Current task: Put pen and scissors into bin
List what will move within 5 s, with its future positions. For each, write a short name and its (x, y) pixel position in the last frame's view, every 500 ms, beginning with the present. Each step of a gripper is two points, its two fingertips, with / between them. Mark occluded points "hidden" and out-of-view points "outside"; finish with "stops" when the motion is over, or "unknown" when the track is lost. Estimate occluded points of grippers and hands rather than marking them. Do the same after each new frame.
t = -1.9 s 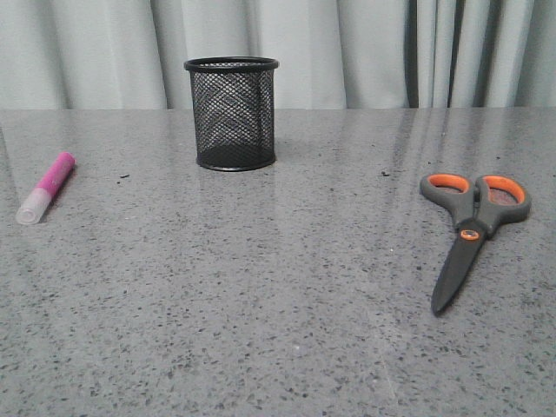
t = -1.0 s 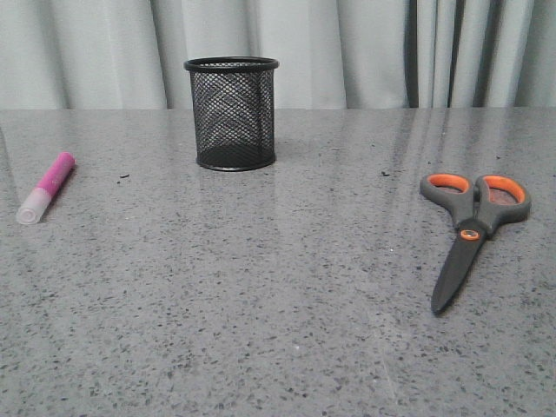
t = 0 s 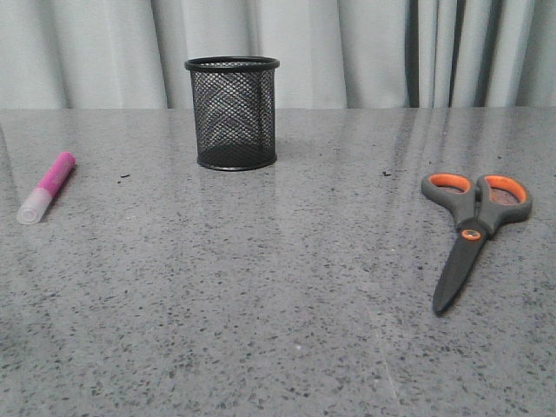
pink pen: (47, 188) (49, 187) (51, 187) (55, 184) hidden (231, 49) (231, 59) (231, 97) stops
robot's left gripper: outside outside/(14, 59) (53, 161)/(86, 154) (76, 166)/(86, 164) outside outside (227, 8)/(240, 3) outside outside stops
robot's right gripper: outside outside outside outside outside outside outside outside (528, 64)/outside (493, 201)/outside (441, 212)/(522, 227)

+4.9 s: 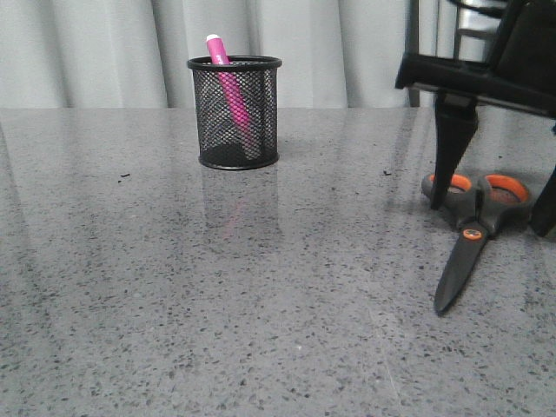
pink pen: (233, 97) (233, 97) (233, 97) (233, 97) (229, 95) (222, 93) (214, 93) stops
gray and orange scissors: (472, 230) (462, 206) (453, 187) hidden (238, 34) (234, 64) (224, 69) (216, 70) stops
black mesh pen cup: (235, 113) (235, 113) (235, 113) (235, 113) (231, 111) (226, 111) stops
robot's right gripper: (446, 200)/(527, 218) (476, 246)/(517, 248) (409, 114)/(434, 112) outside (226, 28)/(244, 28) (223, 50)/(240, 49) (206, 49)/(245, 47) outside outside stops

